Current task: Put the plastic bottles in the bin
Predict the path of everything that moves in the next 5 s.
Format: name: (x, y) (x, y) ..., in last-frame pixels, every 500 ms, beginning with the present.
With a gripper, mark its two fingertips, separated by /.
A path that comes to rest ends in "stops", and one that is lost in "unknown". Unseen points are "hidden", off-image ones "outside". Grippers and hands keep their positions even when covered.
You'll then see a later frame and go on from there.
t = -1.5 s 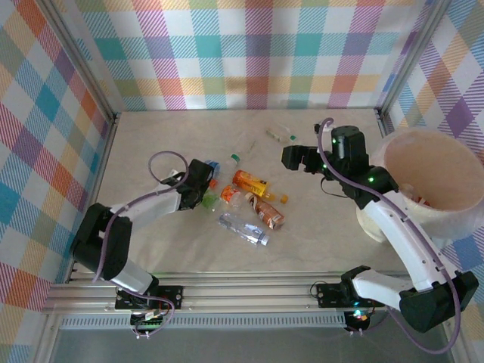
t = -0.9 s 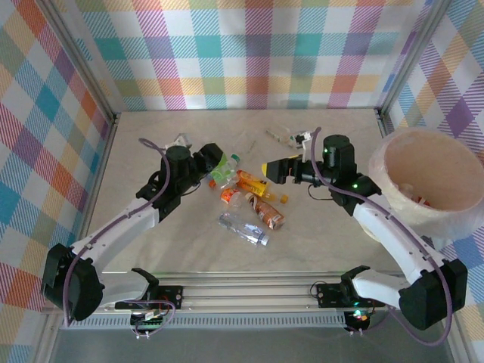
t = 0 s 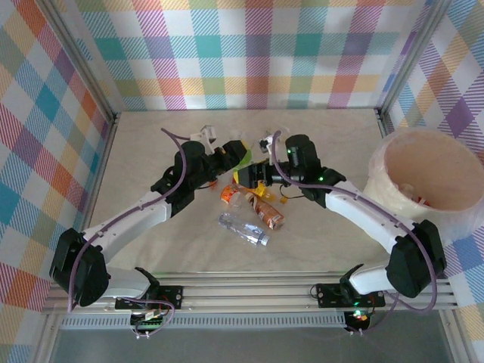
green-label bottle: (244, 157) (253, 152) (262, 147) (314, 130) (375, 127) (420, 143) (417, 152) (401, 152) (391, 174) (393, 178) hidden
robot's left gripper: (235, 149)/(244, 145) (233, 151)/(246, 144) (232, 145)/(249, 138) (234, 162)/(253, 157) (231, 161)/(251, 157) (231, 162)/(251, 157) (230, 168)/(251, 162) (227, 168)/(249, 161) (227, 170)/(249, 163) (227, 172)/(249, 163) (220, 173)/(243, 163)
robot's right gripper: (235, 172)/(250, 165) (239, 169)/(250, 165) (256, 159)/(270, 156) (305, 139)/(320, 138) (363, 139)/(382, 140) (413, 152)/(431, 163) (399, 159)/(415, 172) (386, 149)/(397, 160) (392, 152)/(407, 171) (396, 148)/(415, 170) (339, 134)/(366, 139)

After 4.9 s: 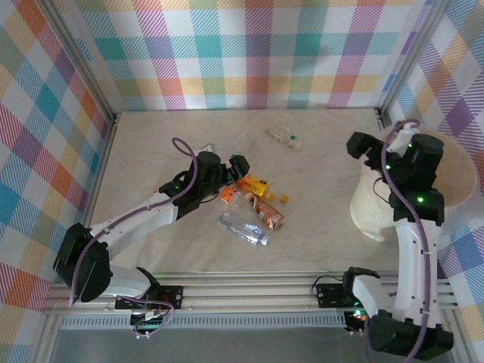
small clear bottle with white label: (284, 136) (284, 136) (284, 136) (284, 136) (284, 138) (288, 140) (294, 140) (333, 145) (393, 154) hidden hidden
robot's left gripper: (221, 173)/(244, 163) (212, 176)/(235, 165) (205, 184)/(227, 173) (203, 185)/(226, 177) (217, 185)/(241, 183) (223, 184)/(246, 183) (237, 185)/(258, 186) (248, 181)/(268, 184) (255, 180)/(276, 183) (219, 176)/(245, 172) (201, 184)/(229, 177)
robot's right gripper: (358, 135)/(385, 146) (283, 145)/(308, 138) (274, 143)/(295, 131) (271, 135)/(290, 122) (271, 138)/(285, 127) (278, 138)/(288, 131) (283, 130)/(296, 123) (301, 131)/(316, 124) (395, 127)/(416, 131) (430, 140)/(452, 147) (424, 149)/(455, 162)

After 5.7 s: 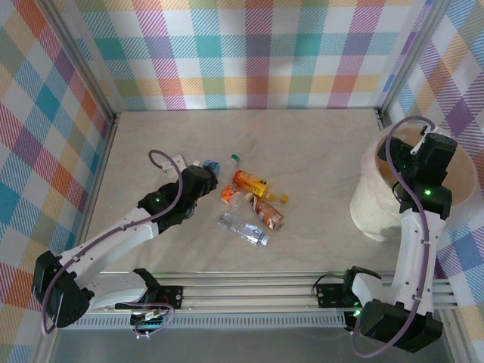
red-label cola bottle: hidden hidden (164, 194) (164, 194) (164, 194) (165, 193) (168, 188) (203, 173) (241, 176) (257, 179) (265, 178)
robot's left gripper: (175, 182)/(203, 171) (171, 177)/(200, 169) (166, 172)/(195, 171) (168, 171)/(192, 180) (178, 175)/(196, 188) (183, 178)/(194, 187) (180, 160)/(194, 167) (195, 131)/(208, 132) (240, 136)/(252, 137) (254, 139)/(266, 139) (255, 138)/(266, 137)
robot's right gripper: (397, 142)/(430, 157) (365, 127)/(391, 136) (314, 130)/(336, 129) (306, 131)/(328, 130) (306, 130)/(330, 130) (308, 133)/(332, 132) (302, 135)/(323, 132) (276, 150)/(292, 140) (248, 170)/(261, 154) (245, 172)/(260, 156) (250, 165)/(260, 156)

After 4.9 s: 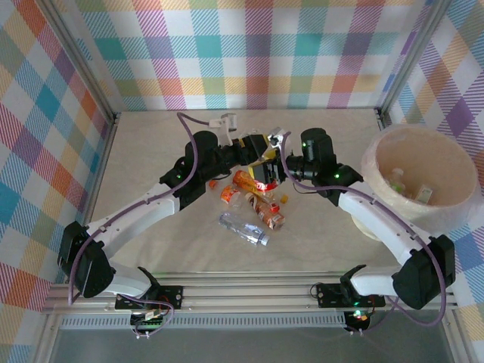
red-label cola bottle: (265, 180) (270, 165) (314, 136) (362, 137) (410, 138) (407, 154) (408, 175) hidden hidden (417, 184) (417, 184)
robot's left gripper: (254, 139)/(266, 138) (254, 137)/(272, 137) (262, 141)/(279, 149) (258, 150)/(277, 157) (255, 153)/(275, 159) (258, 155)/(278, 160) (262, 154)/(283, 159) (260, 152)/(281, 155) (227, 162)/(253, 156) (191, 181)/(216, 168) (188, 184)/(213, 171)
robot's right gripper: (250, 165)/(259, 156) (259, 155)/(271, 147) (303, 126)/(319, 123) (379, 95)/(399, 97) (419, 115)/(440, 120) (399, 146)/(421, 149) (388, 147)/(423, 153) (379, 139)/(409, 150) (320, 134)/(345, 133) (267, 167)/(287, 155) (247, 181)/(262, 164)

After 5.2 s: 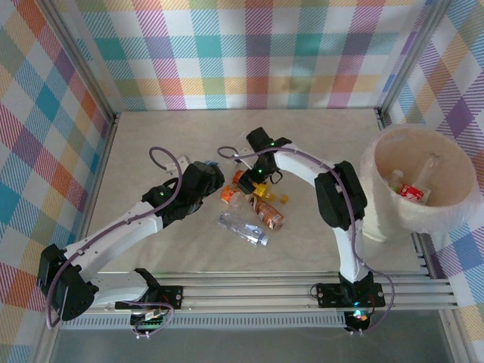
orange juice bottle: (258, 187) (259, 184) (260, 182) (268, 171) (276, 159) (307, 139) (370, 125) (400, 130) (399, 146) (398, 161) (398, 161)
robot's left gripper: (186, 186)/(212, 173) (188, 188)/(214, 175) (192, 188)/(217, 175) (216, 179)/(240, 172) (242, 173)/(261, 173) (261, 174)/(274, 179) (270, 172)/(283, 178) (268, 174)/(283, 179) (267, 173)/(282, 179) (268, 172)/(283, 178) (263, 171)/(281, 175)
robot's right gripper: (246, 186)/(260, 169) (251, 185)/(264, 170) (251, 180)/(260, 170) (255, 158)/(266, 149) (264, 143)/(277, 137) (285, 122)/(300, 116) (380, 96)/(400, 97) (433, 120)/(453, 127) (416, 134)/(436, 142) (408, 138)/(435, 151) (402, 137)/(429, 153)

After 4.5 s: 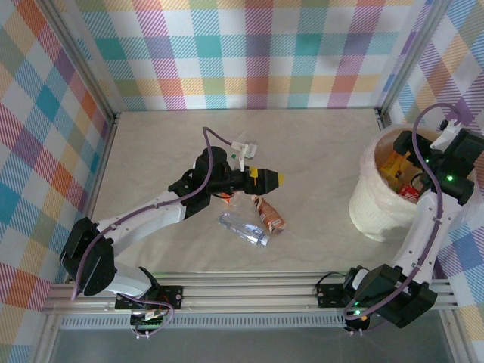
clear bottle with white cap: (244, 229) (244, 229) (244, 229) (244, 229) (243, 230) (242, 232) (239, 222) (239, 207) (251, 186) (262, 181) (265, 179)
robot's left gripper: (268, 172)/(283, 178) (264, 171)/(281, 175) (232, 183)/(253, 175) (212, 214)/(232, 197) (218, 228)/(232, 211) (223, 229)/(232, 218) (222, 218)/(230, 210) (219, 191)/(229, 186) (239, 159)/(249, 160) (253, 154)/(262, 156) (256, 153)/(264, 157)
robot's right gripper: (408, 138)/(435, 151) (402, 137)/(429, 153) (351, 121)/(380, 128) (319, 132)/(343, 129) (274, 163)/(294, 149) (278, 162)/(300, 148) (279, 163)/(301, 149) (268, 174)/(284, 159) (253, 188)/(265, 173) (246, 187)/(252, 172) (248, 183)/(253, 174)

